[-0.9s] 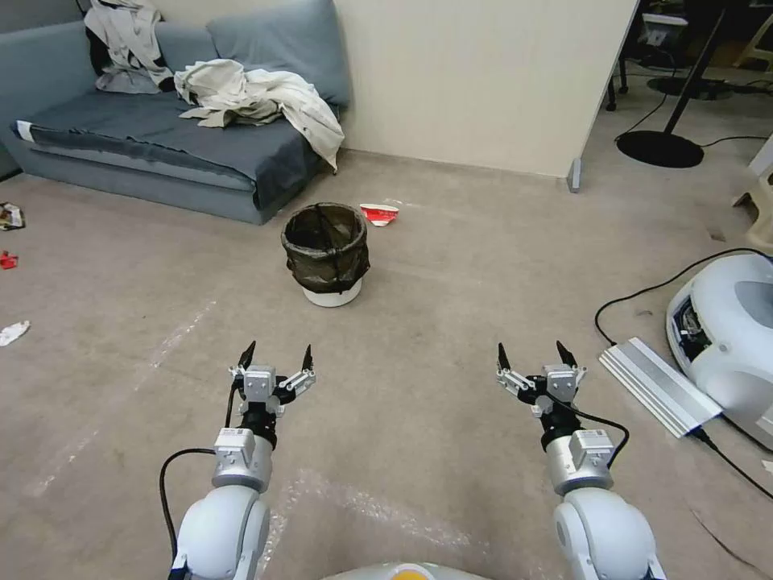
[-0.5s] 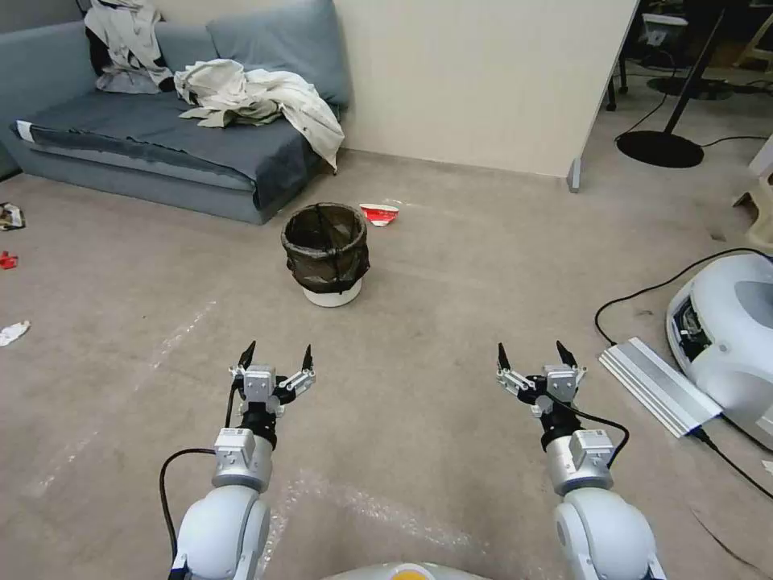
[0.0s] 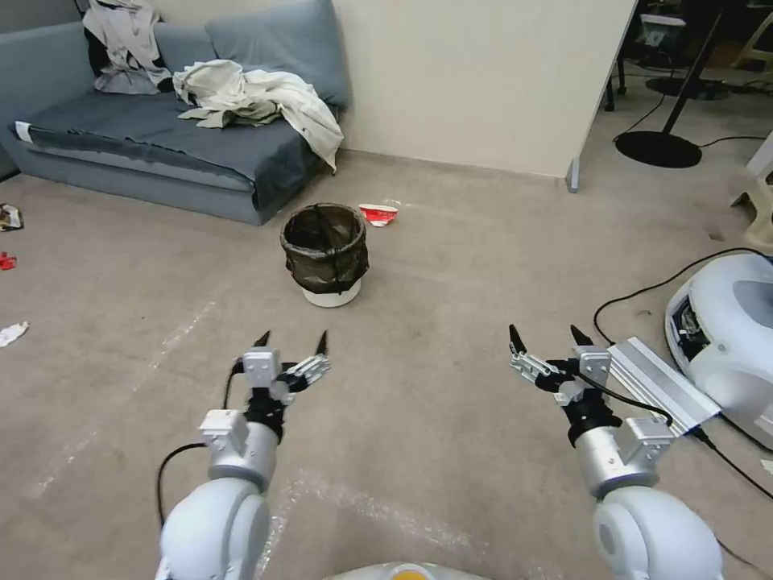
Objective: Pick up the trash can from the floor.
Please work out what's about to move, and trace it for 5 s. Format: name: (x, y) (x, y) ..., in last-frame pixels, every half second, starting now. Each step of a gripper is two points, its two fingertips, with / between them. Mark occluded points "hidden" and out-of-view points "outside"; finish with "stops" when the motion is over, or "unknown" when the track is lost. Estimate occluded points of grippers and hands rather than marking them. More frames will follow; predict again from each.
trash can with black liner: (325, 254) (326, 254) (344, 251) (360, 250) (360, 250) (359, 259) (357, 275) (354, 294) (353, 323) (350, 352) (349, 365)
robot's left gripper: (272, 332)/(328, 331) (248, 336)/(307, 334) (248, 338)/(306, 335) (247, 339)/(305, 336) (244, 340)/(303, 336) (241, 338)/(301, 334) (239, 337)/(299, 332) (236, 337)/(296, 332) (234, 337)/(293, 332) (233, 337)/(292, 332) (242, 339)/(298, 332)
robot's right gripper: (572, 323)/(512, 322) (575, 314)/(516, 314) (574, 315)/(514, 316) (575, 316)/(515, 317) (569, 317)/(511, 320) (566, 316)/(509, 320) (565, 315)/(507, 320) (563, 316)/(506, 321) (560, 317)/(503, 323) (559, 317)/(501, 322) (556, 313)/(499, 320)

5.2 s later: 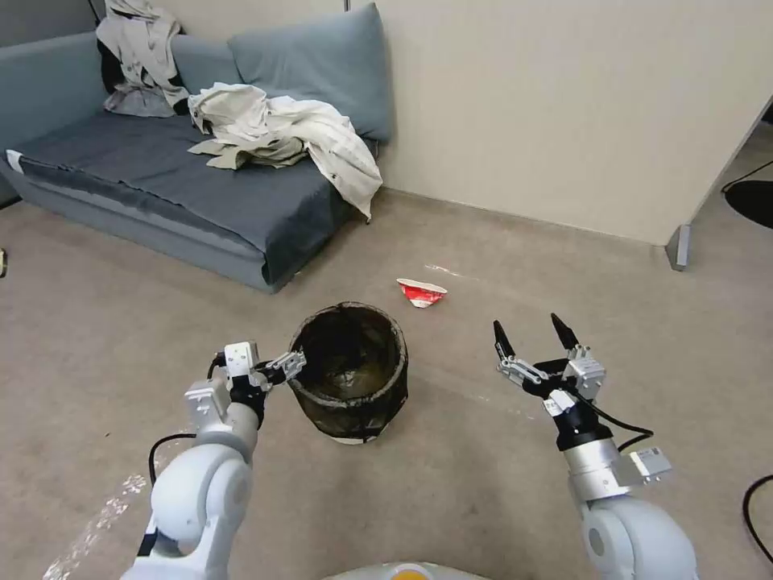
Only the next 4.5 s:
trash can with black liner: (349, 371) (349, 371) (349, 371) (348, 371) (349, 372) (353, 372) (353, 360) (350, 349) (340, 343) (341, 341)
robot's left gripper: (250, 345)/(303, 336) (265, 352)/(313, 342) (283, 352)/(325, 342) (282, 357)/(323, 347) (293, 356)/(318, 349) (303, 350)/(305, 349) (302, 346)/(304, 345) (297, 328)/(299, 327) (283, 323)/(285, 322) (284, 322)/(286, 321)

